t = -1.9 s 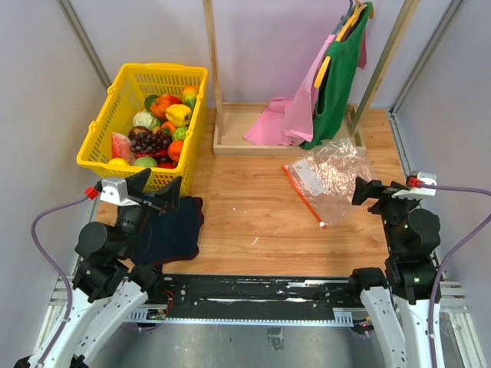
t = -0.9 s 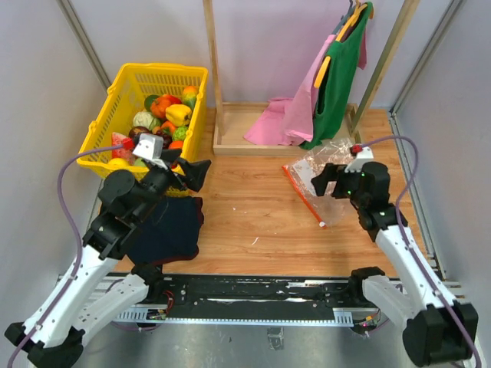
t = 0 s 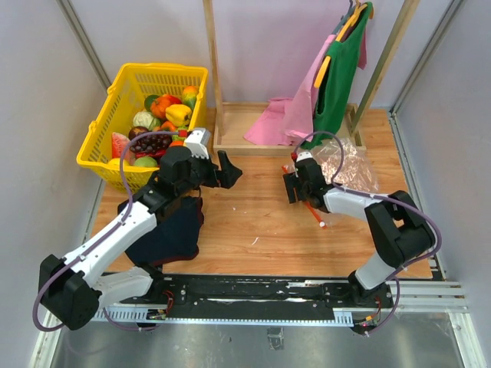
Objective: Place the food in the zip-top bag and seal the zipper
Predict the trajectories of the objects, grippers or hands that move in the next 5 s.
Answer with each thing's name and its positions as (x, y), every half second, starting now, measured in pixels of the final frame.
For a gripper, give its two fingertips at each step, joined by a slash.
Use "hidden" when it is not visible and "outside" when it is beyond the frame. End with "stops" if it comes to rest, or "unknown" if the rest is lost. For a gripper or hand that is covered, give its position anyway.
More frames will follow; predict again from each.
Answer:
clear zip-top bag with orange zipper: (331, 179) (333, 181) (336, 197) (337, 199) (338, 199) (337, 199) (329, 197) (298, 185) (286, 183) (278, 182) (275, 182)
robot's left gripper: (219, 167)/(242, 171) (226, 174)/(247, 178) (227, 178)/(248, 182) (227, 178)/(248, 182) (227, 179)/(248, 182) (228, 179)/(249, 183) (230, 179)/(250, 183) (233, 181)/(251, 182) (241, 183)/(255, 182) (249, 185)/(255, 184) (253, 186)/(253, 186)
robot's right gripper: (292, 193)/(311, 188) (294, 187)/(304, 186) (297, 188)/(298, 188) (295, 198)/(311, 195) (298, 217)/(315, 214) (302, 212)/(306, 211) (299, 211)/(299, 211) (280, 198)/(280, 198) (268, 197)/(268, 197) (260, 199)/(261, 199) (258, 202)/(258, 202)

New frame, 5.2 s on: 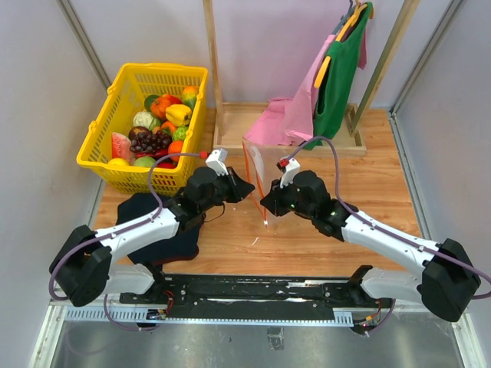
clear zip-top bag with orange zipper: (275, 182) (271, 184) (271, 178) (275, 174) (279, 175) (280, 178) (284, 180) (285, 182) (286, 183) (290, 183) (295, 183)
robot's left gripper: (254, 186)/(254, 186) (258, 185)/(258, 185) (253, 186)/(253, 186) (251, 181)/(251, 181) (257, 187)/(257, 187) (257, 192)/(257, 192) (252, 185)/(264, 187) (256, 173)/(264, 174) (253, 181)/(253, 181) (255, 180)/(266, 182) (246, 176)/(269, 180)
robot's right gripper: (260, 202)/(262, 201) (262, 192)/(268, 190) (276, 183)/(277, 183) (306, 168)/(306, 168) (307, 175)/(309, 174) (306, 175)/(306, 174) (299, 177)/(299, 177) (293, 181)/(294, 181) (311, 175)/(311, 175) (307, 178)/(307, 178) (304, 181)/(305, 181)

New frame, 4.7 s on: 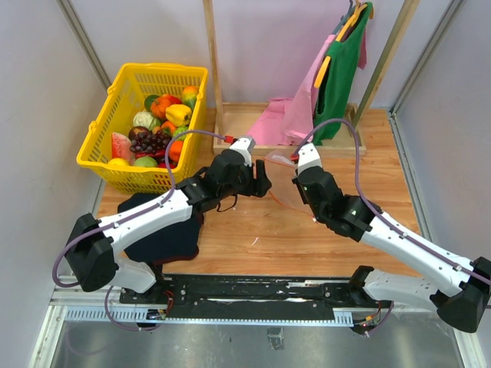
clear zip-top bag with orange zipper: (293, 183) (296, 183) (298, 184) (298, 183) (297, 184) (297, 184) (297, 184) (296, 184) (293, 185) (288, 186) (284, 188)
orange fruit: (177, 151) (177, 151) (177, 151) (177, 151) (177, 151) (176, 151) (172, 149) (166, 143) (176, 141) (215, 158) (246, 177)
robot's left gripper: (254, 180)/(271, 183) (231, 167)/(256, 170) (158, 133)/(187, 129) (157, 148)/(179, 143) (165, 154)/(187, 148) (170, 155)/(190, 148) (168, 154)/(187, 148) (158, 145)/(178, 139) (164, 139)/(184, 135) (212, 160)/(228, 164) (250, 173)/(263, 188)
robot's right gripper: (306, 179)/(307, 179) (304, 181)/(304, 181) (303, 182)/(303, 182) (302, 182)/(302, 182) (299, 183)/(300, 183) (298, 184)/(298, 184) (297, 184)/(298, 184) (297, 183)/(297, 183) (294, 182)/(294, 182) (289, 183)/(289, 183) (282, 186)/(282, 185)

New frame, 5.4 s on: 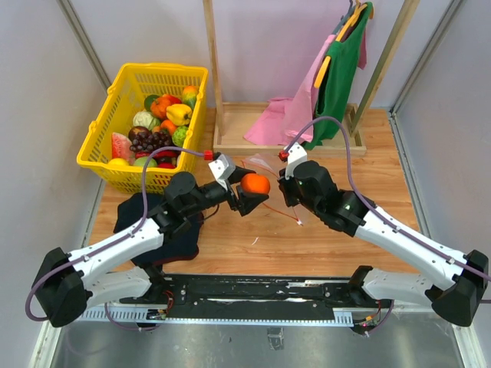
orange fruit: (255, 186) (258, 190) (260, 196) (275, 201) (297, 197) stops
robot's left gripper: (257, 175)/(269, 195) (258, 177)/(271, 199) (256, 182)/(269, 202) (256, 182)/(271, 205) (246, 172)/(266, 192) (214, 150)/(242, 162) (153, 141)/(183, 137) (148, 158)/(174, 150) (155, 168)/(178, 162) (159, 173)/(181, 167) (161, 175)/(180, 170)

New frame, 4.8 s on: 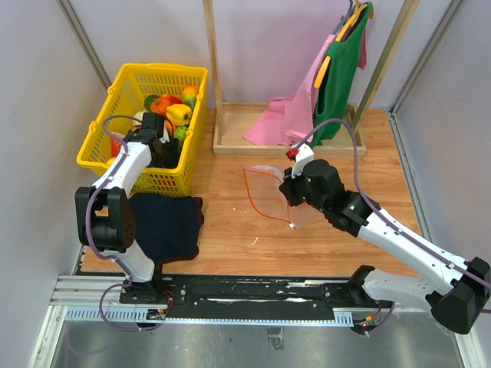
orange fruit: (298, 196) (298, 196) (298, 196) (298, 196) (298, 196) (298, 196) (298, 196) (300, 203) (301, 207) stops
red apple: hidden hidden (164, 157) (178, 148) (221, 164) (251, 184) (260, 188) (256, 182) (270, 191) (286, 202) (284, 201)
robot's left gripper: (162, 175)/(181, 170) (160, 171)/(179, 165) (154, 151)/(174, 145) (169, 136)/(189, 135) (218, 152)/(235, 162) (253, 172)/(266, 189) (263, 177)/(276, 194) (254, 170)/(270, 184) (255, 167)/(273, 179) (255, 169)/(275, 182) (250, 168)/(271, 179)

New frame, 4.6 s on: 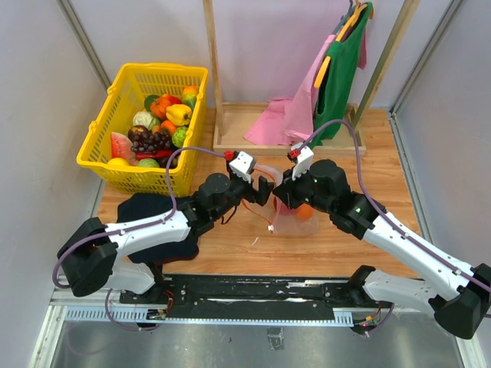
clear zip-top bag with orange zipper: (283, 202) (284, 201) (284, 201) (284, 198) (283, 194) (285, 193) (289, 192) (292, 193) stops
orange fruit: (304, 209) (304, 208) (304, 207) (297, 208) (290, 210) (296, 209) (304, 206) stops
red apple: (285, 202) (284, 200) (283, 199) (278, 198) (274, 196) (280, 192) (288, 187) (289, 190) stops
robot's left gripper: (255, 170)/(275, 183) (247, 171)/(269, 180) (239, 201)/(254, 203) (256, 195)/(256, 195) (258, 194)/(258, 194) (257, 190)/(257, 190) (255, 189)/(256, 190) (246, 183)/(266, 188) (198, 146)/(227, 147) (141, 141)/(169, 133) (140, 155)/(165, 148)
robot's right gripper: (273, 191)/(274, 190) (278, 189)/(278, 188) (279, 188)/(279, 188) (291, 185)/(291, 185) (302, 181)/(303, 181) (306, 177)/(306, 177) (310, 173)/(310, 173) (304, 175)/(305, 175) stops

